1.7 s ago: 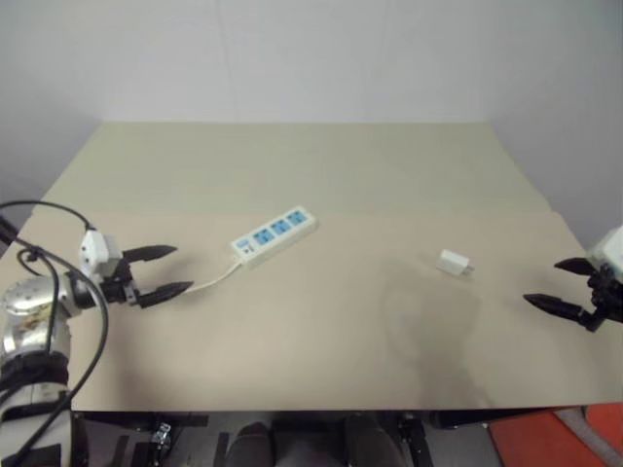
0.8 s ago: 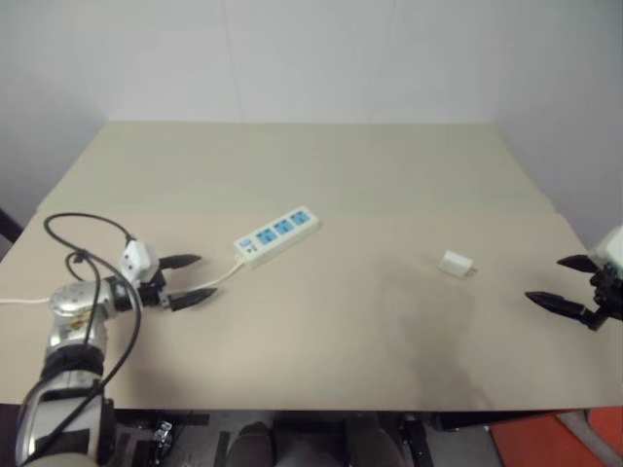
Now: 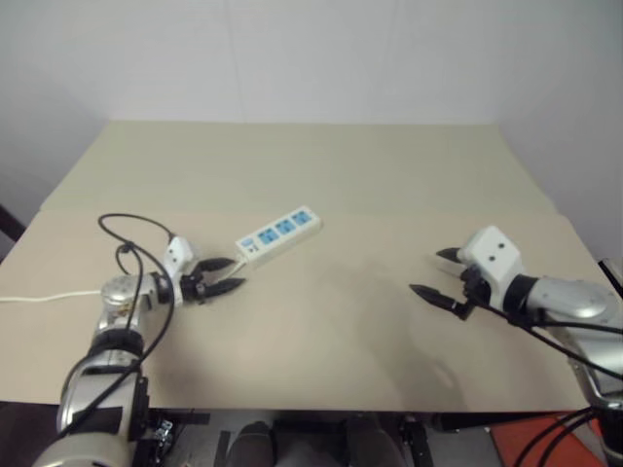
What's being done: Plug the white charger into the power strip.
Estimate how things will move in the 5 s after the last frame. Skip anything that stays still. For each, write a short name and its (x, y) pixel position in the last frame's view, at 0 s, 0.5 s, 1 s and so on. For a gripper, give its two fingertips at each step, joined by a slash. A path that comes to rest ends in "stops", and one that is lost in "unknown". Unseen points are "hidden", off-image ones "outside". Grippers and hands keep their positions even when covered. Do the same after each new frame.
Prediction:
white power strip: (279, 236) (283, 237) (286, 238) (289, 239) (289, 239) (289, 239) (289, 240) (299, 251) (320, 273) (336, 289) (336, 291)
left gripper: (237, 261)/(246, 279) (249, 262)/(256, 279) (262, 264)/(266, 279) (269, 255)/(273, 276) (260, 246)/(271, 270) (251, 236)/(270, 265) (251, 240)/(268, 263) (259, 249)/(275, 272) (279, 263)/(288, 292) (294, 273)/(298, 307) (294, 275)/(298, 309)
right gripper: (435, 253)/(408, 285) (432, 251)/(405, 283) (430, 249)/(402, 280) (427, 247)/(399, 278) (428, 249)/(400, 280) (429, 250)/(401, 281) (434, 249)/(405, 280) (435, 250)/(406, 281) (451, 233)/(426, 267) (463, 224)/(442, 258) (459, 238)/(439, 269)

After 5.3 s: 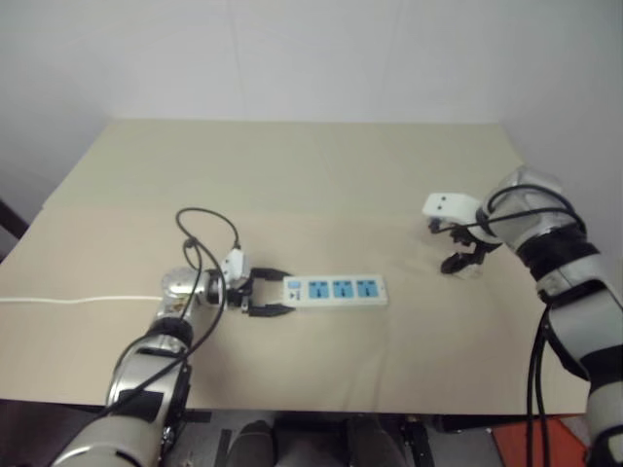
white power strip: (335, 291) (333, 291) (332, 292) (335, 299) (341, 306) stops
white charger: (463, 268) (460, 266) (441, 253) (378, 231) (343, 262) (328, 275) (325, 281) (330, 283) (328, 287) (322, 288) (319, 287)
right gripper: (461, 240)/(441, 271) (458, 250)/(445, 270) (438, 243)/(429, 257) (376, 217)/(370, 233) (345, 250)/(339, 266) (331, 263)/(324, 278) (328, 269)/(321, 284) (332, 271)/(326, 287) (331, 275)/(324, 292) (326, 276)/(319, 293) (323, 275)/(316, 294)

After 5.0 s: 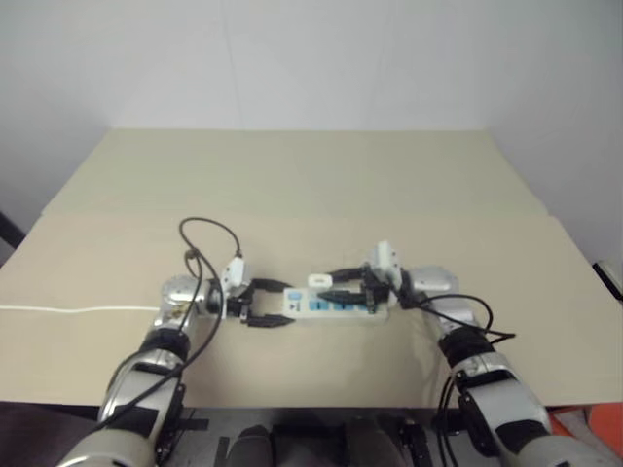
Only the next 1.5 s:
left gripper: (294, 286)/(296, 320) (295, 286)/(297, 320) (272, 278)/(268, 322) (212, 281)/(209, 323)
right gripper: (323, 275)/(316, 294) (327, 268)/(325, 306) (379, 263)/(378, 304) (440, 267)/(441, 311)

